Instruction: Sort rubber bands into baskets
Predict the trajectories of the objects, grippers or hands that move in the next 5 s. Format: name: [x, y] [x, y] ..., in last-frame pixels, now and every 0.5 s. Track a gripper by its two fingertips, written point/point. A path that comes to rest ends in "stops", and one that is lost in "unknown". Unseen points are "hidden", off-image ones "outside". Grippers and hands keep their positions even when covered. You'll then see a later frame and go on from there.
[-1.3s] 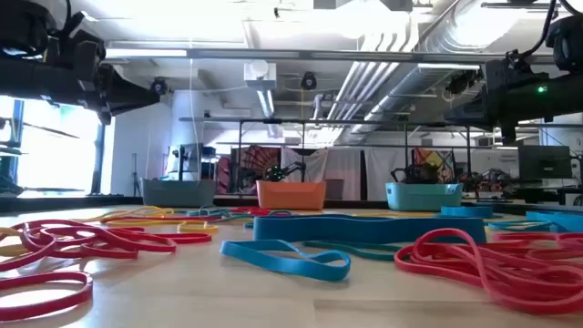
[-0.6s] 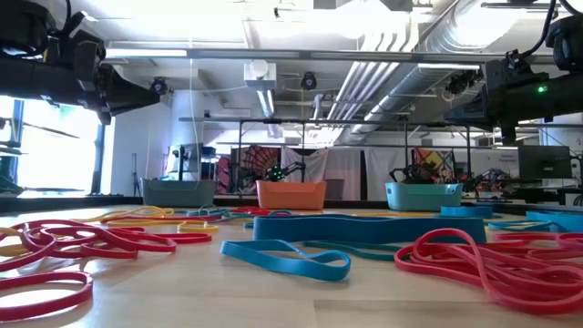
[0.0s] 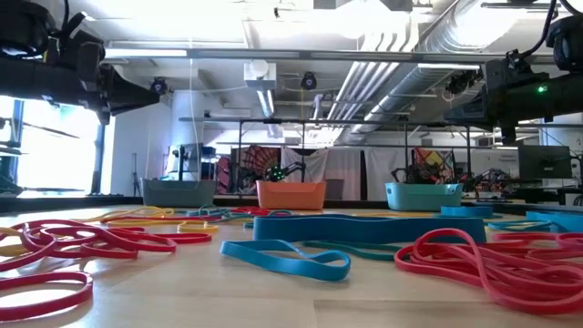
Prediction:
robot's left gripper: [159, 100]/[159, 100] [159, 101]/[159, 100] [159, 101]/[159, 100] [159, 101]/[159, 100] [160, 75]/[160, 74] [160, 68]/[160, 67] [164, 72]/[164, 72] [171, 66]/[170, 65] [171, 55]/[170, 53] [171, 46]/[167, 40] [178, 51]/[175, 44]

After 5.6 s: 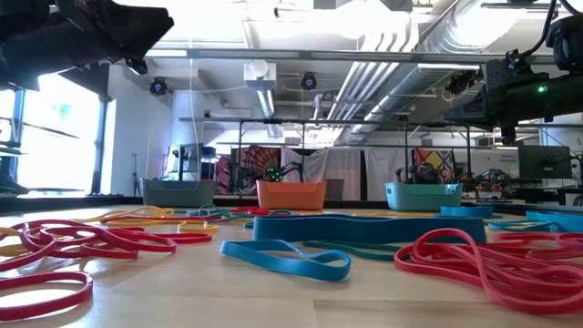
robot's left gripper: [176, 21]/[172, 14] [197, 65]/[196, 60] [219, 115]/[219, 115] [212, 174]/[212, 174] [205, 191]/[205, 192] [212, 209]/[211, 210] [204, 208]/[203, 209] [209, 193]/[208, 192] [219, 202]/[218, 205] [216, 215]/[215, 217] [214, 193]/[214, 193]

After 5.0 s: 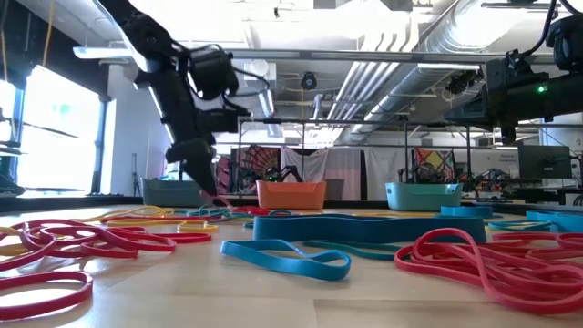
thin red rubber band: [217, 202] [207, 176] [204, 166] [215, 156] [234, 167] [205, 187] [181, 202] [179, 203] [187, 209] [189, 211] [185, 204]
thin red rubber band: [231, 210] [218, 205] [208, 199] [211, 193] [234, 200] [230, 207] [218, 209] [216, 210] stops
robot's left gripper: [214, 193]/[214, 193] [202, 146]/[202, 146] [195, 137]/[195, 137] [215, 124]/[215, 124] [233, 134]/[233, 134] [182, 170]/[182, 170] [181, 190]/[181, 190] [181, 204]/[181, 204] [202, 195]/[204, 197] [193, 205]/[197, 212] [180, 215]/[181, 220]

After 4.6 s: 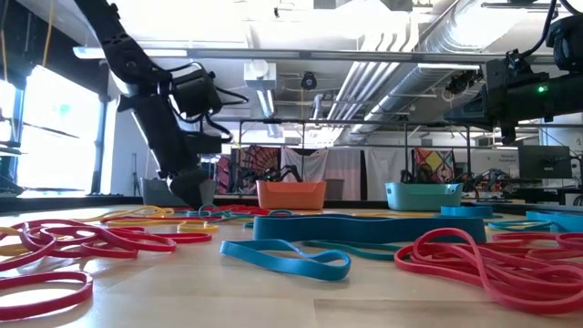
thin red rubber band: [189, 211] [183, 202] [177, 193] [189, 158] [191, 125] [188, 185] [189, 208] [189, 208] [189, 208] [192, 184] [197, 154]
thin red rubber band: [216, 210] [211, 207] [206, 205] [207, 190] [205, 174] [204, 199] [204, 209] [204, 209] [204, 209] [201, 205] [197, 201]
robot's left gripper: [193, 207]/[196, 213] [180, 217]/[181, 221] [173, 197]/[173, 197] [197, 131]/[197, 131] [200, 97]/[200, 97] [195, 102]/[195, 102] [205, 146]/[205, 147] [214, 197]/[213, 200] [214, 207]/[215, 210] [224, 174]/[224, 174] [225, 102]/[225, 102]

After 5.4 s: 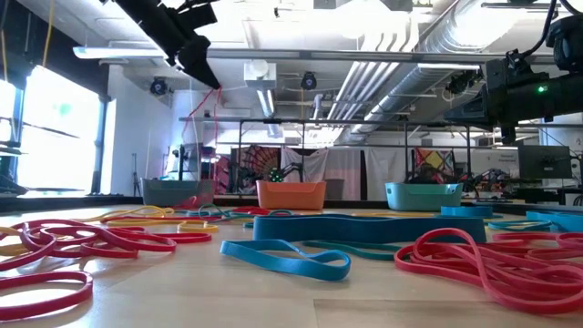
thin red rubber band: [200, 130] [185, 141] [179, 164] hidden hidden hidden hidden hidden hidden hidden hidden
robot's left gripper: [218, 87]/[218, 88] [203, 98]/[203, 98] [194, 142]/[194, 142] [185, 165]/[186, 166] [195, 165]/[197, 167] [212, 161]/[213, 161] [212, 192]/[219, 193] [207, 207]/[214, 209] [220, 195]/[220, 195] [227, 174]/[230, 174] [213, 199]/[222, 202]

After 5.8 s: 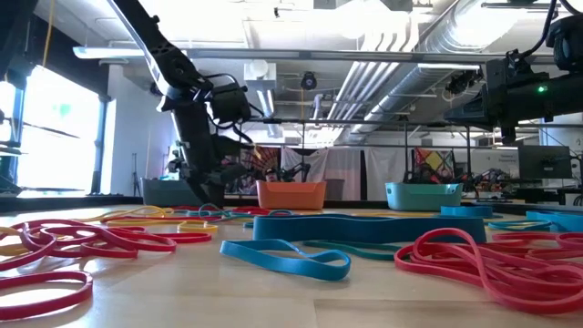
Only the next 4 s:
thin red rubber band: [192, 208] [192, 208] [192, 208] [192, 208] [193, 208] [196, 206] [208, 193] [216, 165] [221, 186]
robot's left gripper: [209, 209]/[218, 213] [219, 194]/[219, 195] [215, 195]/[222, 196] [216, 195]/[226, 197] [212, 208]/[222, 211] [217, 211]/[218, 211] [226, 182]/[226, 182] [224, 123]/[224, 123] [221, 120]/[221, 120]

